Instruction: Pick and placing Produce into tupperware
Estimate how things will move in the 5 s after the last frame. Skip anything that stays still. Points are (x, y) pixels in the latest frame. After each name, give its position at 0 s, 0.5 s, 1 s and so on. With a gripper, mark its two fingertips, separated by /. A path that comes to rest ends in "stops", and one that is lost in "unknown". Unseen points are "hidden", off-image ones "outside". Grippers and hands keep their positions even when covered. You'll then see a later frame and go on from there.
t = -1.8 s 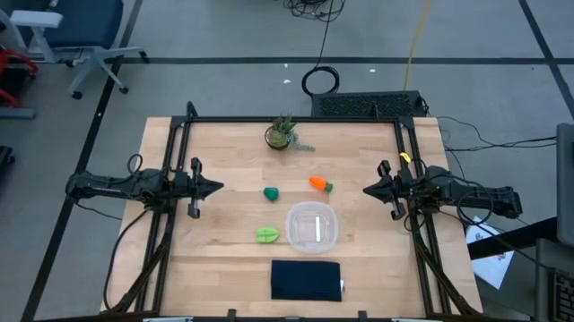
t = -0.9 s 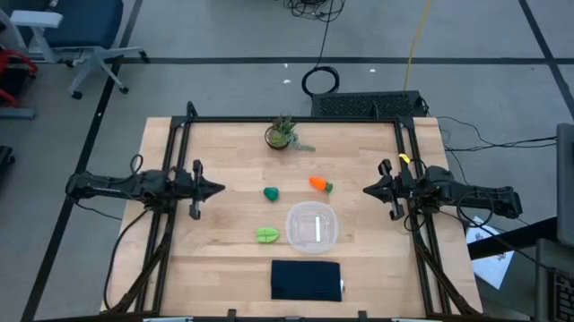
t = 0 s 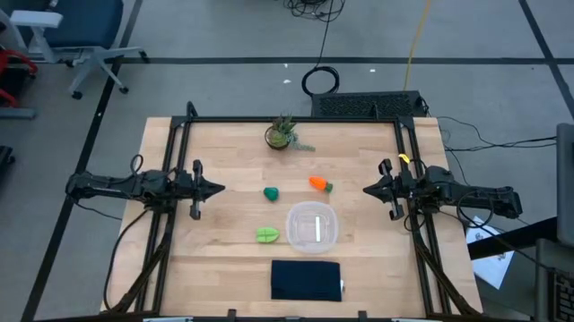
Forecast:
robot's left gripper: (225, 188)/(225, 188) (225, 188)/(225, 188) (225, 188)/(225, 188) (226, 190)/(226, 191) (230, 181)/(231, 193) (236, 173)/(238, 192) (254, 167)/(254, 185) (268, 168)/(266, 184) (272, 173)/(268, 189) (275, 181)/(270, 196) (276, 185)/(271, 199)
robot's right gripper: (362, 191)/(362, 191) (362, 191)/(362, 191) (359, 187)/(359, 184) stops

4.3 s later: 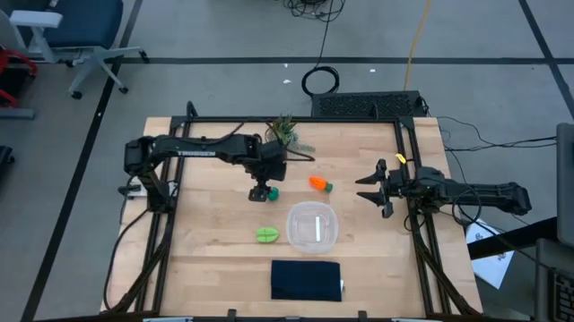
dark green toy vegetable: (271, 193) (271, 193) (271, 193) (271, 193) (271, 194) (271, 194) (271, 193) (271, 190) (267, 184) (267, 177) (278, 190)
robot's left gripper: (275, 177)/(271, 192) (276, 183)/(271, 198) (275, 186)/(270, 200) (275, 186)/(270, 200) (277, 190)/(271, 203) (277, 189)/(272, 203) (277, 190)/(273, 201) (278, 185)/(274, 196) (273, 178)/(270, 191) (267, 171)/(264, 183) (282, 185)/(279, 198)

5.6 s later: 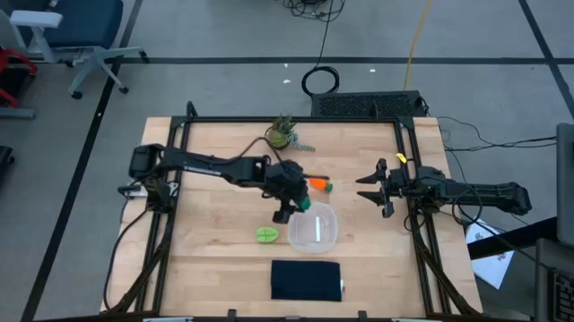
dark green toy vegetable: (303, 202) (307, 219) stops
robot's left gripper: (308, 199)/(304, 213) (312, 213)/(307, 225) (315, 215)/(309, 228) (316, 217)/(310, 229) (314, 217)/(309, 229) (314, 218)/(308, 230) (314, 216)/(308, 231) (313, 203)/(306, 218) (305, 203)/(305, 204) (301, 194)/(301, 194) (275, 167)/(275, 167)

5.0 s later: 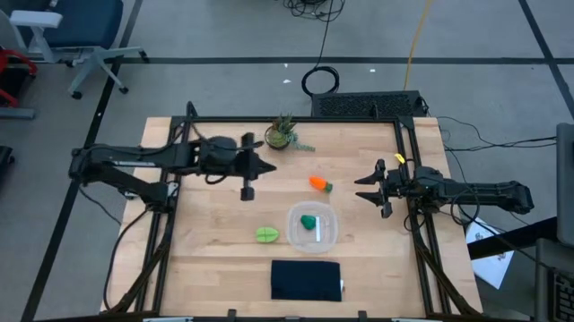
robot's left gripper: (275, 167)/(275, 167) (254, 169)/(254, 169) (233, 174)/(233, 174) (230, 183)/(230, 183) stops
robot's right gripper: (356, 192)/(355, 182) (356, 192)/(355, 182) (356, 192)/(355, 182) (357, 190)/(356, 180) (357, 190)/(356, 180) (358, 188)/(357, 181) (358, 180)/(358, 180) (351, 170)/(351, 170) (336, 158)/(336, 158) (314, 148)/(314, 148) (310, 145)/(310, 145)

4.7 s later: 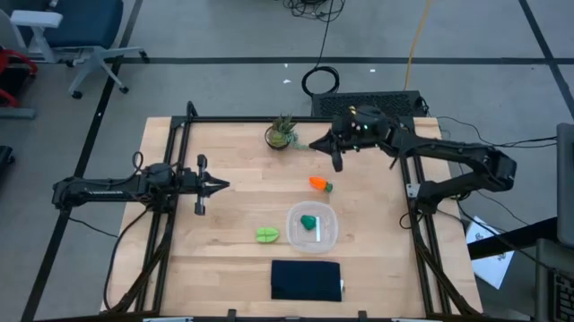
robot's right gripper: (310, 143)/(310, 143) (311, 147)/(311, 147) (314, 160)/(314, 160) (313, 164)/(313, 164) (310, 169)/(312, 160) (309, 172)/(314, 160) (313, 177)/(318, 165) (319, 182)/(324, 170) (317, 186)/(322, 174) (318, 189)/(323, 178) (319, 190)/(323, 180)

